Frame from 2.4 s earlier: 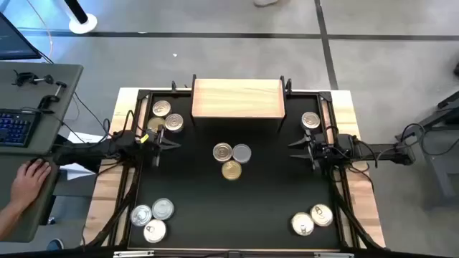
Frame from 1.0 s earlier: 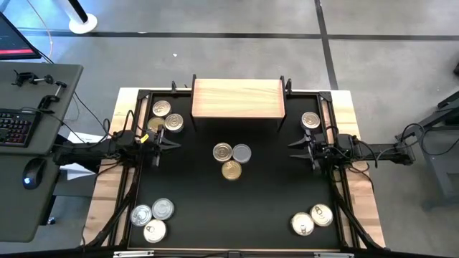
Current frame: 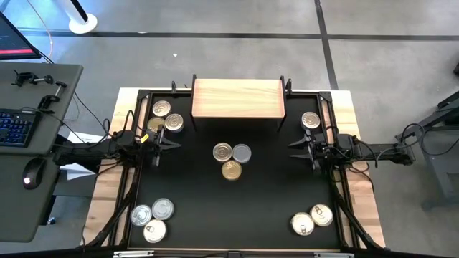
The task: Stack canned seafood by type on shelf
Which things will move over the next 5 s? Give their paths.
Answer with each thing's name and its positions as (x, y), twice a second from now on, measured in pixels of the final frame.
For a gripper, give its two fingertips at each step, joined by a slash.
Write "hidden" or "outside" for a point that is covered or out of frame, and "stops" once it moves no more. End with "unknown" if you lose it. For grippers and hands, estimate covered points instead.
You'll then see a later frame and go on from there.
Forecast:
left gripper: (181, 145)/(181, 145) (181, 145)/(181, 145) (181, 145)/(181, 145) (181, 145)/(181, 145) (181, 145)/(181, 145) (181, 145)/(181, 145) (179, 143)/(179, 143) (196, 161)/(196, 160) (219, 182)/(219, 180) (234, 194)/(235, 193) (238, 195)/(239, 194)
right gripper: (288, 146)/(289, 156) (288, 146)/(289, 156) (288, 146)/(289, 156) (314, 123)/(311, 130) (274, 134)/(274, 138) (243, 159)/(245, 162) (263, 195)/(273, 205) (284, 215)/(303, 228) (274, 212)/(292, 226) (263, 204)/(277, 219) (261, 197)/(269, 215)

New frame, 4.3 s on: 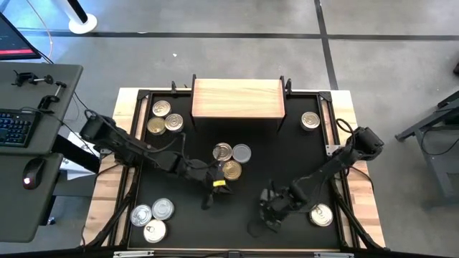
silver pull-tab can: hidden hidden (252, 199) (253, 200) (253, 201) (253, 201) (251, 201) (244, 202) (238, 204) (233, 205) (230, 206)
left gripper: (232, 193)/(233, 192) (236, 195)/(237, 193) (240, 196)/(241, 195) (242, 197)/(243, 195) (242, 197)/(243, 196) (243, 197)/(243, 196) (242, 196)/(243, 195) (241, 191)/(241, 190) (239, 187)/(240, 185) (229, 182)/(229, 180) (205, 176)/(205, 174)
right gripper: (264, 206)/(280, 221) (262, 200)/(273, 217) (260, 193)/(265, 212) (256, 192)/(260, 209) (253, 192)/(257, 209) (253, 192)/(257, 209) (252, 193)/(256, 209) (251, 192)/(256, 209) (251, 192)/(255, 209) (245, 193)/(250, 211) (231, 197)/(237, 214)

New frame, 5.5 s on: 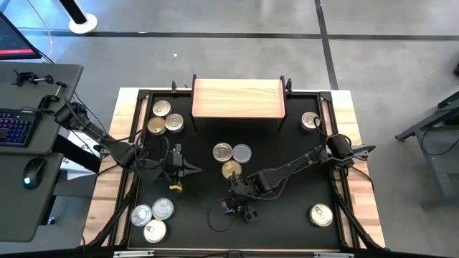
silver pull-tab can: (231, 206) (232, 187) (238, 145) (248, 107) hidden hidden hidden (272, 98) stops
silver pull-tab can: (310, 122) (310, 122) (310, 122) (310, 122) (310, 122) (310, 122) (310, 122) (310, 122) (310, 122) (308, 125) (306, 132)
left gripper: (202, 171)/(202, 170) (196, 153)/(196, 151) (189, 134)/(189, 132) (193, 135)/(193, 135) (197, 138)/(197, 137) (197, 137)/(197, 136) (197, 136)/(197, 135) (198, 134)/(198, 134) (198, 131)/(198, 130) (197, 128)/(197, 127) (197, 127)/(197, 126)
right gripper: (229, 198)/(235, 214) (231, 179)/(236, 195) (238, 136)/(240, 154) (256, 96)/(254, 113) (270, 90)/(268, 108) (272, 89)/(269, 109) (275, 87)/(271, 111) (291, 101)/(287, 123) (302, 114)/(302, 132) (300, 118)/(303, 135) (298, 125)/(303, 141)

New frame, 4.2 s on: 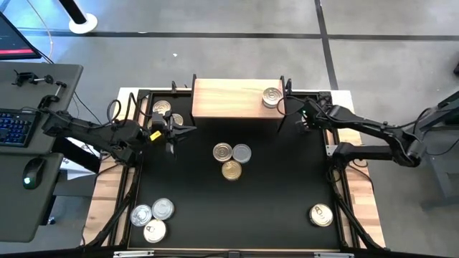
silver pull-tab can: (310, 122) (307, 128) (304, 135) (299, 144) (285, 167) (270, 189) (263, 195) (263, 195) (264, 195) (264, 194) (260, 197)
left gripper: (197, 128)/(197, 128) (197, 127)/(197, 127) (197, 127)/(197, 126) (196, 127)/(196, 126) (215, 151)/(215, 150) (233, 176)/(233, 174) (244, 193)/(245, 192) (255, 195)/(255, 194) (255, 194)/(256, 193) (255, 193)/(256, 192) (252, 188)/(252, 186)
right gripper: (302, 115)/(303, 132) (299, 121)/(303, 138) (296, 128)/(303, 143) (291, 138)/(301, 152) (277, 160)/(288, 175) (263, 181)/(275, 197) (263, 187)/(273, 205) (277, 191)/(287, 208) (271, 188)/(280, 206) (265, 185)/(272, 204) (261, 187)/(268, 205)

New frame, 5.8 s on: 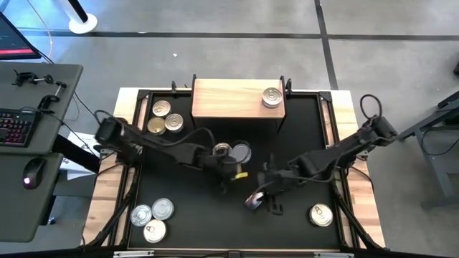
silver pull-tab can: (255, 201) hidden hidden (250, 139) hidden hidden hidden hidden hidden hidden (272, 92)
left gripper: (246, 178)/(247, 177) (217, 186)/(217, 185) (208, 176)/(208, 176) (192, 155)/(192, 154) (196, 162)/(196, 161) (200, 170)/(200, 169) (204, 178)/(204, 176) (205, 178)/(205, 177) (204, 178)/(204, 176) (193, 162)/(193, 161) (191, 168)/(191, 167)
right gripper: (253, 191)/(261, 207) (250, 192)/(259, 210) (250, 188)/(256, 204) (249, 131)/(251, 148) (256, 115)/(256, 133) (263, 100)/(262, 118) (270, 84)/(267, 102) (272, 84)/(269, 102) (274, 82)/(269, 105) (271, 94)/(267, 117) (262, 140)/(264, 161)

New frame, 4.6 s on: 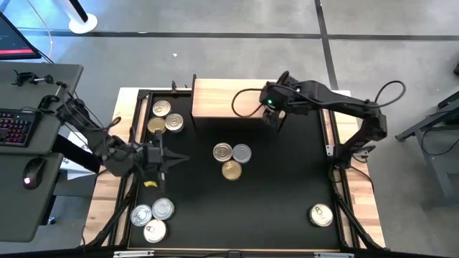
pale gold pull-tab can: (321, 215) (321, 215) (321, 215) (321, 215) (313, 215) (295, 211) (271, 202) (247, 193) (245, 196) (242, 201) (240, 204)
left gripper: (190, 158)/(190, 157) (191, 171)/(191, 169) (210, 179)/(210, 177) (234, 186)/(234, 184) (240, 192)/(240, 190) (241, 194)/(242, 193) (242, 194)/(243, 193) (243, 194)/(244, 193) (241, 197)/(242, 196) (236, 198)/(237, 196) (208, 181)/(208, 179)
right gripper: (270, 97)/(267, 120) (259, 150)/(264, 171) (278, 180)/(288, 199) (303, 205)/(319, 221) (303, 211)/(320, 224) (289, 205)/(303, 218) (270, 195)/(279, 211) (251, 185)/(255, 203) (246, 187)/(250, 204) (241, 191)/(246, 209) (239, 190)/(246, 209)

